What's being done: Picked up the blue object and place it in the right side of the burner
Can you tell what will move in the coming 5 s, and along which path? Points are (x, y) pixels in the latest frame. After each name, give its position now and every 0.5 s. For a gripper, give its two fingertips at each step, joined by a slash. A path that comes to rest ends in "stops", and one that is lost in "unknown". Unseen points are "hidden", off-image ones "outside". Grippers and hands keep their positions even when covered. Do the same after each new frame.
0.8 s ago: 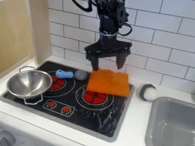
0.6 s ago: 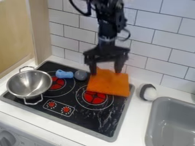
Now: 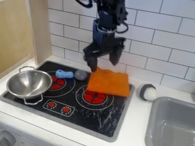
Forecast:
blue-handled gray scoop: (72, 75) (72, 75) (72, 75) (72, 75) (72, 75) (72, 74) (72, 74) (72, 69) (69, 53) (90, 67) (106, 84)
black robot gripper: (94, 72)/(114, 65) (79, 68)/(95, 58) (73, 69)/(86, 58) (68, 71)/(77, 58) (64, 78)/(73, 66) (62, 82)/(71, 70) (64, 80)/(69, 71) (65, 73)/(67, 68) (61, 58)/(65, 53) (82, 69)/(87, 65) (98, 85)/(105, 81)

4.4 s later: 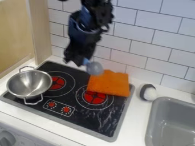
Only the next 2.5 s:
blue-handled gray scoop: (86, 63) (103, 81) (120, 98) (136, 116) (141, 120) (143, 121)
black robot gripper: (78, 66)/(83, 62) (95, 82)/(102, 78) (112, 98)/(120, 95) (129, 114)/(139, 111) (129, 118)/(146, 116) (126, 119)/(150, 119)

